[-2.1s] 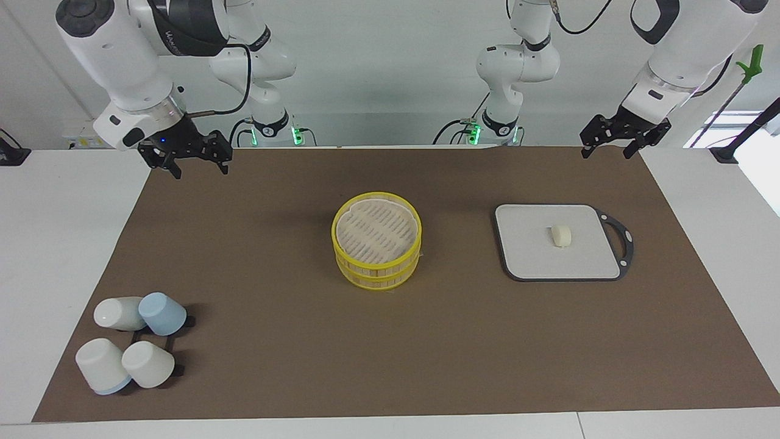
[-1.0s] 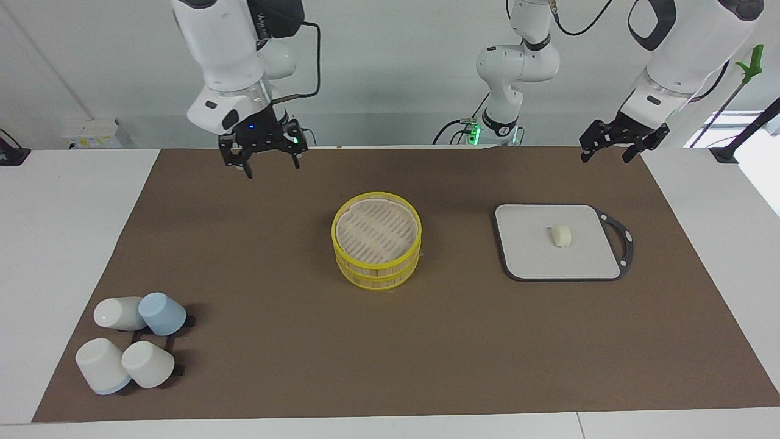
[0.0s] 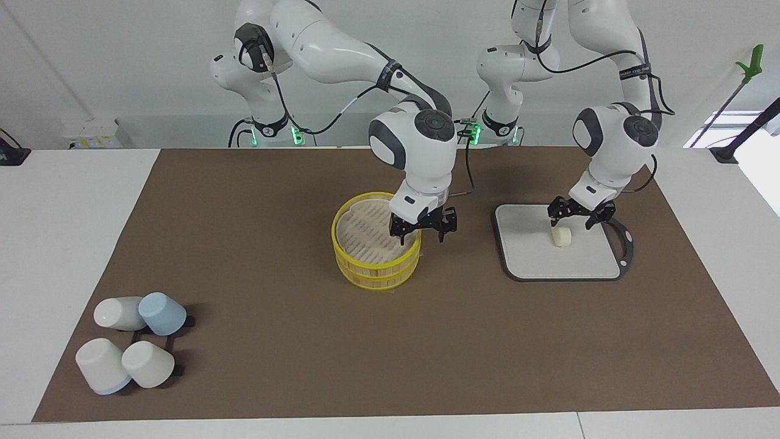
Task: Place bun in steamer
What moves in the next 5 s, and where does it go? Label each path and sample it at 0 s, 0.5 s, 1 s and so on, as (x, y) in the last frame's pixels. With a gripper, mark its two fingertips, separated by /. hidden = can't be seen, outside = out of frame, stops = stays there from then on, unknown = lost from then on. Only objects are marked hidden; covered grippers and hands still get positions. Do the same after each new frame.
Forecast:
yellow-rimmed steamer lid: (377, 230) (377, 230) (376, 231) (374, 232) (337, 230) (214, 202) (193, 213) (194, 212) (222, 214) (306, 226) (371, 237)
small white bun: (561, 235) (561, 235) (564, 234) (573, 230) (554, 216) (460, 217) (387, 232) (383, 237) (381, 240) (381, 240) hidden
robot's left gripper: (554, 225)/(586, 228) (550, 234)/(579, 237) (556, 239)/(568, 240) (565, 231)/(575, 232) (554, 213)/(566, 212) (450, 220)/(461, 217) (374, 238)/(385, 237) (367, 242)/(389, 241) (414, 231)/(446, 223) (550, 193)/(584, 187) (580, 168)/(618, 167)
robot's right gripper: (403, 244)/(439, 242) (403, 241)/(436, 240) (409, 235)/(431, 235) (417, 237)/(420, 237) (382, 232)/(385, 232) (266, 187)/(269, 186) (246, 196)/(249, 195) (245, 193)/(248, 192) (266, 202)/(269, 201) (392, 209)/(395, 208) (409, 230)/(412, 229)

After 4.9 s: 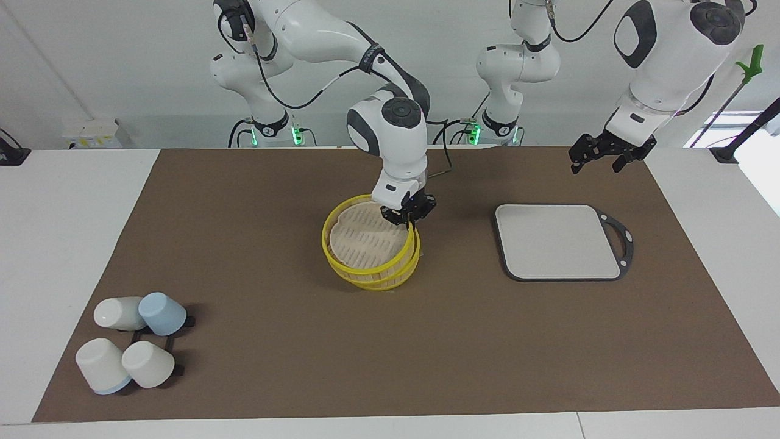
robot's right gripper: (408, 230)/(411, 229) (423, 229)/(426, 228) (415, 236)/(418, 236) (416, 236)/(419, 236) (417, 235)/(420, 235) (417, 231)/(420, 231) (417, 232)/(420, 231) (413, 233)/(425, 231) (403, 233)/(436, 229) (385, 222)/(421, 220) (280, 182)/(322, 179)

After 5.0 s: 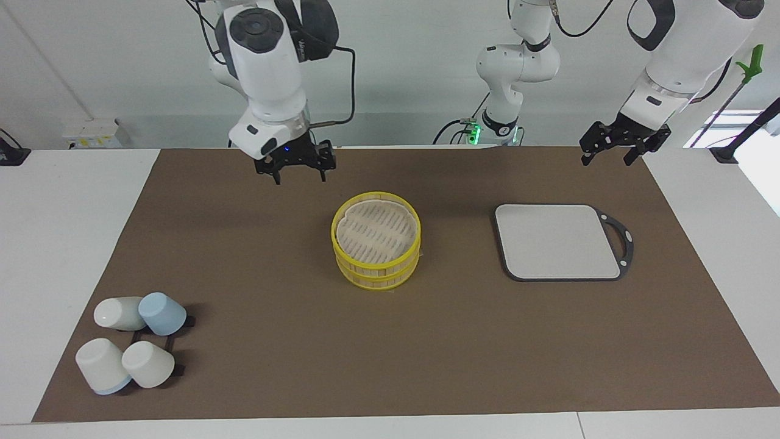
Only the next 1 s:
robot's right gripper: (285, 185)/(327, 182) (216, 157)/(259, 156) (192, 171)/(236, 170)

